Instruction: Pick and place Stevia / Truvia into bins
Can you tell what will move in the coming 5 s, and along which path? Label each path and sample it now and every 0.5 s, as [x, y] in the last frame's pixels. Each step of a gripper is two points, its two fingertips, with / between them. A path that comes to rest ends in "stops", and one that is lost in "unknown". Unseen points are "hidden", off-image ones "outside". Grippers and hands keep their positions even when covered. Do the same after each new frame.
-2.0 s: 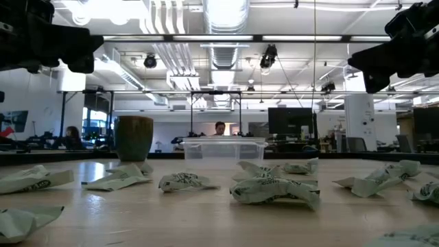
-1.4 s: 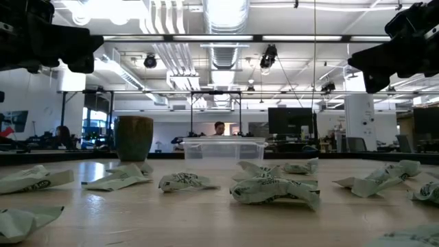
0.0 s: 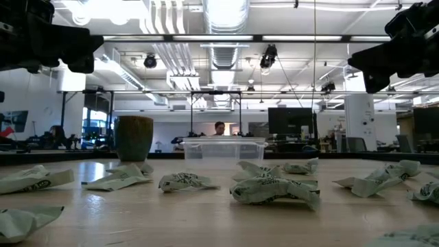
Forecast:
robot's left gripper: [101, 47]/[89, 43] [101, 47]/[89, 43] [101, 47]/[89, 43] [101, 47]/[89, 43] [101, 47]/[89, 43] [101, 38]/[90, 32] outside outside outside [182, 11]/[178, 7] [151, 56]/[144, 54]
robot's right gripper: [351, 60]/[348, 63] [351, 60]/[348, 62] [351, 60]/[348, 62] [351, 60]/[348, 62] [351, 60]/[348, 62] [350, 50]/[348, 54] [352, 22]/[349, 25] outside outside [324, 0]/[322, 3] [307, 20]/[305, 22]

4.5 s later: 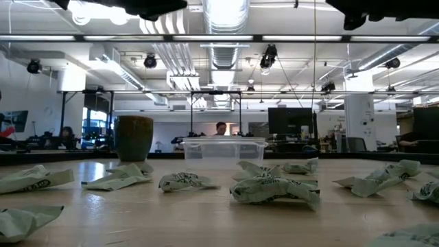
pale green sweetener packet: [132, 169] [132, 169] [132, 169] [132, 169] [133, 168] [136, 165] [159, 139] [204, 95] [212, 123] [211, 163] [211, 163]
robot's left gripper: [183, 7]/[179, 4] [152, 54]/[145, 52] [140, 111]/[133, 112] [131, 151]/[125, 153] [131, 165]/[124, 168] [132, 164]/[130, 165] [149, 143]/[148, 143] [208, 89]/[208, 89] [207, 97]/[207, 100] [204, 94]/[202, 98] [176, 104]/[168, 108]
robot's right gripper: outside/[324, 1] [308, 18]/[306, 20] [299, 43]/[297, 45] [295, 59]/[293, 60] [295, 65]/[292, 66] [295, 66]/[293, 67] [295, 66]/[293, 67] [295, 66]/[293, 67] [295, 66]/[293, 67] [314, 84]/[310, 86] [311, 105]/[308, 106]

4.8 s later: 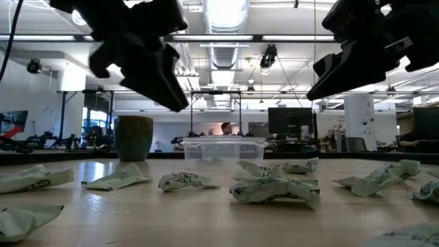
pale green sweetener packet: [301, 167] [301, 167] [300, 167] [299, 167] [296, 165] [276, 126] [255, 98] [249, 123] [243, 148] [239, 163] [239, 163]
robot's left gripper: [182, 104]/[176, 107] [174, 100]/[167, 104] [171, 103]/[164, 107] [164, 108]/[157, 111] [164, 107]/[157, 110] [152, 100]/[145, 102] [141, 110]/[132, 114] [149, 98]/[144, 106] [139, 103]/[130, 108] [67, 125]/[45, 122] [38, 153]/[23, 153]
robot's right gripper: [312, 98]/[309, 99] [313, 131]/[307, 130] [306, 149]/[303, 146] [305, 170]/[304, 165] [304, 169]/[304, 168] [293, 121]/[293, 121] [242, 102]/[242, 102] [238, 122]/[238, 121] [246, 110]/[245, 107] [261, 84]/[254, 84] [285, 82]/[273, 82]

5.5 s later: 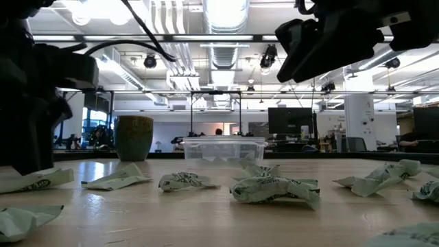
pale green sweetener packet: [40, 175] [55, 175] [66, 169] [97, 146] [168, 100] [207, 115] [221, 149] [221, 151] stops
robot's left gripper: [47, 170]/[34, 172] [57, 174]/[37, 179] [57, 173]/[56, 174] [94, 134]/[94, 134] [173, 71]/[173, 71] [200, 112]/[200, 112] [206, 117]/[206, 119] [192, 105]/[189, 110] [160, 65]/[152, 69] [137, 19]/[125, 19] [137, 20]/[126, 19]
robot's right gripper: [294, 80]/[282, 80] [296, 80]/[285, 81] [294, 80]/[286, 81] [286, 81]/[282, 82] [283, 84]/[279, 83] [290, 93]/[286, 93] [291, 95]/[288, 95] [291, 94]/[285, 95] [280, 136]/[271, 134] [281, 163]/[267, 156] [279, 181]/[265, 172]

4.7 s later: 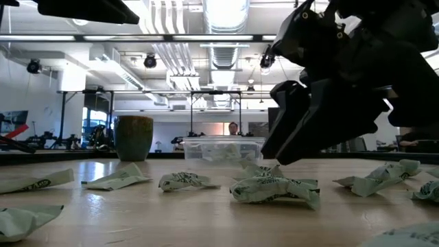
pale green sweetener packet: [259, 171] [260, 170] [257, 167] [255, 119] [248, 107] [241, 110] [239, 126] [239, 145] [239, 154] stops
robot's left gripper: [136, 19]/[125, 19] [137, 20]/[126, 20] [137, 20]/[126, 20] [137, 20]/[126, 20] [136, 20]/[126, 20] [136, 21]/[125, 21] [136, 21]/[125, 21] [131, 34]/[120, 34] [102, 76]/[83, 74] [69, 113]/[35, 115] [63, 141]/[29, 148]
robot's right gripper: [278, 160]/[265, 154] [276, 179]/[264, 170] [269, 173]/[267, 172] [259, 117]/[259, 117] [243, 105]/[243, 105] [242, 111]/[242, 111] [242, 115]/[242, 114] [246, 120]/[246, 117] [256, 108]/[254, 105] [259, 99]/[257, 97] [259, 99]/[257, 98]

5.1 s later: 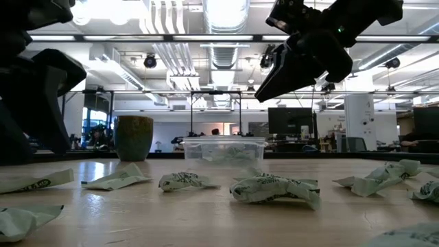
pale green sweetener packet: [34, 182] [34, 181] [33, 180] [38, 180] [58, 167] [103, 125] [157, 101] [200, 109] [206, 128] [212, 150] [215, 163]
robot's left gripper: [62, 149]/[29, 156] [57, 166]/[25, 180] [52, 171]/[24, 185] [37, 179]/[36, 180] [58, 161]/[58, 161] [103, 105]/[103, 105] [161, 91]/[161, 91] [204, 98]/[204, 98] [204, 114]/[204, 114] [205, 113]/[205, 113] [206, 111]/[205, 115]

